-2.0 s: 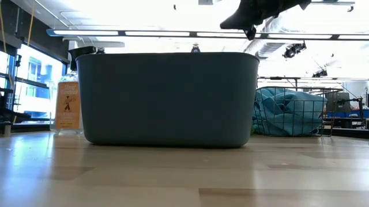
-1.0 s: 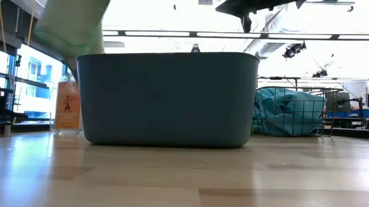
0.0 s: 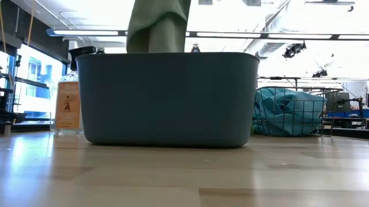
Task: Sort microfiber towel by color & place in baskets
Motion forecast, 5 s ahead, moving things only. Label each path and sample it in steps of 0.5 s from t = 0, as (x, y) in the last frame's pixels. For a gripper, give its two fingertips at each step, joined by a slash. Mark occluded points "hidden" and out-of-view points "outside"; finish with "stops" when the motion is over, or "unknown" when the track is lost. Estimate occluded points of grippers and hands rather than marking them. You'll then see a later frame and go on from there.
pale green towel: (159, 29) (152, 25) (149, 24) (150, 24) (150, 24) (160, 26) (172, 28) (181, 31) (176, 37) (170, 42) (173, 51)
robot's right gripper: outside outside outside outside outside outside outside outside (164, 8)/(164, 8) (165, 24)/(165, 24) (185, 70)/(185, 70)

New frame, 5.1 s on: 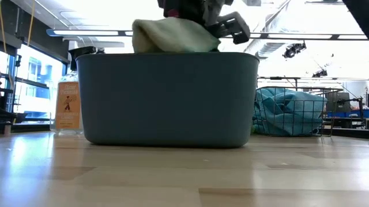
pale green towel: (174, 53) (168, 79) hidden hidden hidden hidden hidden hidden hidden hidden hidden
robot's right gripper: (186, 78)/(186, 78) (177, 107)/(177, 107) (182, 125)/(182, 125) (174, 124)/(167, 123) (191, 107)/(173, 106) (196, 87)/(177, 87) (199, 40)/(186, 44) (244, 19)/(232, 33) (315, 39)/(301, 53) outside outside

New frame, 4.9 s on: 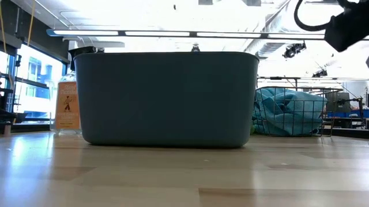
teal towel: hidden hidden hidden (353, 39) (304, 39) (228, 32) (191, 21) (212, 26) (232, 32) (247, 56) (260, 85)
robot's right gripper: outside outside outside outside outside outside outside outside outside (251, 4)/(251, 4) (268, 66)/(268, 66)

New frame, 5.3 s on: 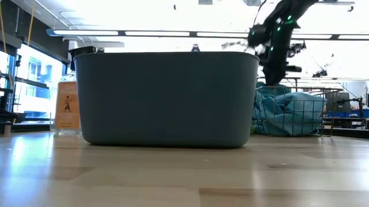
teal towel: (268, 102) (269, 110) (273, 111) (276, 104) stops
robot's left gripper: outside outside outside outside outside outside outside outside outside outside (124, 0)/outside
robot's right gripper: (269, 92)/(269, 92) (269, 117)/(269, 117) (266, 113)/(272, 114) (273, 90)/(281, 92) (275, 75)/(282, 78) (236, 24)/(240, 33) outside/(201, 10) outside outside outside outside

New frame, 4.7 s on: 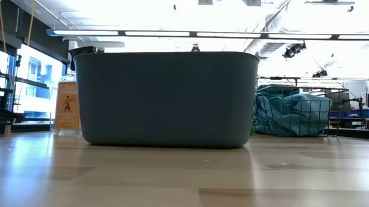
bright green towel: hidden hidden hidden hidden hidden hidden hidden (111, 83) (114, 42) (125, 17) (157, 12)
robot's left gripper: outside (115, 32)/(119, 31) (107, 79)/(113, 79) (108, 84)/(116, 84) (105, 88)/(115, 87) (105, 96)/(115, 95) (105, 98)/(109, 99) (109, 65)/(109, 65) (109, 4)/(109, 4) outside outside

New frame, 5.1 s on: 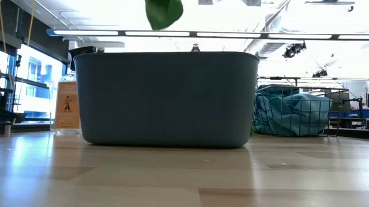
bright green towel: (163, 12) (156, 7) (174, 20) (185, 33) (160, 44) (158, 66) hidden hidden hidden hidden hidden
robot's left gripper: outside outside outside outside (162, 9)/(162, 9) (162, 68)/(162, 68) (160, 114)/(160, 114) (167, 113)/(170, 109) (166, 100)/(171, 92) (164, 96)/(169, 85) (162, 58)/(164, 40)

